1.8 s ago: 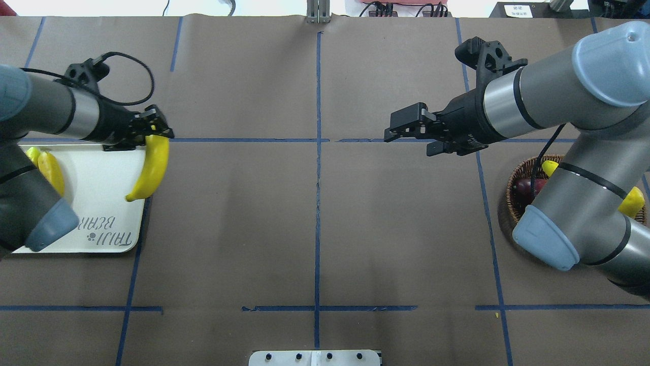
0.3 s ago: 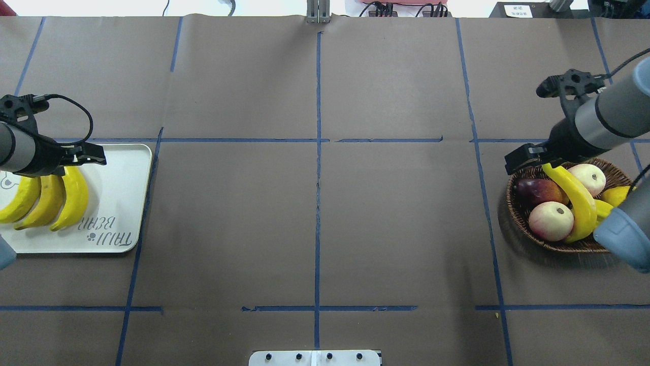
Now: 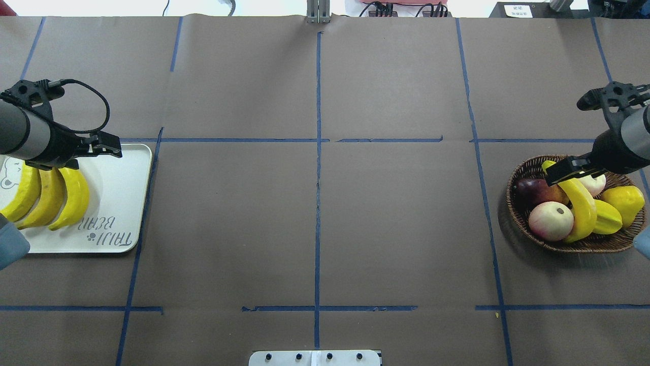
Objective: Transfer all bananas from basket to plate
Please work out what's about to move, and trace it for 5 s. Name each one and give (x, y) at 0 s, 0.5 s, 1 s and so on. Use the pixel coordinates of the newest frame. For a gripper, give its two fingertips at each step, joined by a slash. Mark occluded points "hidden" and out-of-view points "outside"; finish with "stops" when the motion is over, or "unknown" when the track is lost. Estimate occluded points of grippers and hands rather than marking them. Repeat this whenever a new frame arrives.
yellow banana: (577, 199) (577, 199) (577, 199) (577, 198) (580, 190) (541, 166) (484, 142) (432, 137) (385, 148) (337, 159) (324, 163)
robot's left gripper: (78, 165)/(118, 154) (87, 159)/(128, 149) (89, 158)/(130, 148) (90, 158)/(130, 148) (90, 158)/(130, 148) (94, 157)/(134, 146) (141, 148)/(180, 135) (209, 138)/(240, 113) (260, 133)/(289, 101) (292, 145)/(322, 115) (305, 154)/(335, 125)
robot's right gripper: (544, 181)/(584, 173) (567, 194)/(604, 188) (569, 203)/(604, 199) (568, 204)/(599, 201) (574, 199)/(586, 197) (584, 170)/(597, 169) (473, 138)/(486, 137) (370, 137)/(383, 138) (326, 165)/(339, 166) (318, 169)/(331, 170) (317, 169)/(330, 170)

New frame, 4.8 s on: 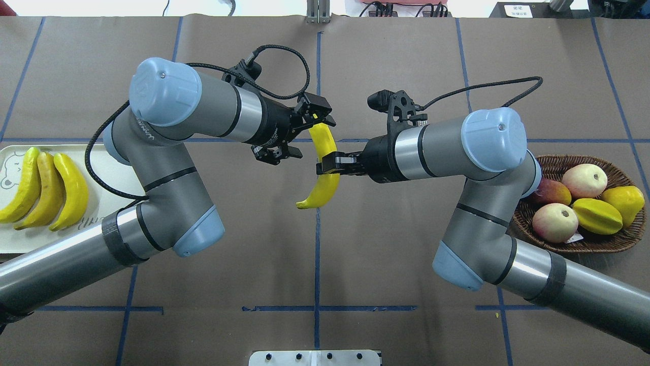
yellow banana: (324, 163) (324, 164) (325, 167) (326, 169) (297, 158) (228, 168) (147, 185) (110, 194) stops
robot's left gripper: (302, 152)/(332, 123) (307, 153)/(337, 125) (316, 148)/(333, 132) (319, 145)/(330, 136) (297, 136)/(307, 128) (193, 139)/(205, 133) (120, 164)/(133, 158) (105, 173)/(118, 168) (86, 177)/(116, 169) (68, 173)/(110, 164) outside/(35, 150)
robot's right gripper: (317, 169)/(330, 170) (317, 170)/(330, 171) (317, 171)/(330, 172) (312, 170)/(335, 172) (317, 169)/(350, 172) (366, 164)/(398, 169) (413, 143)/(447, 148) (475, 135)/(513, 128) (565, 128)/(601, 114) (634, 138)/outside outside

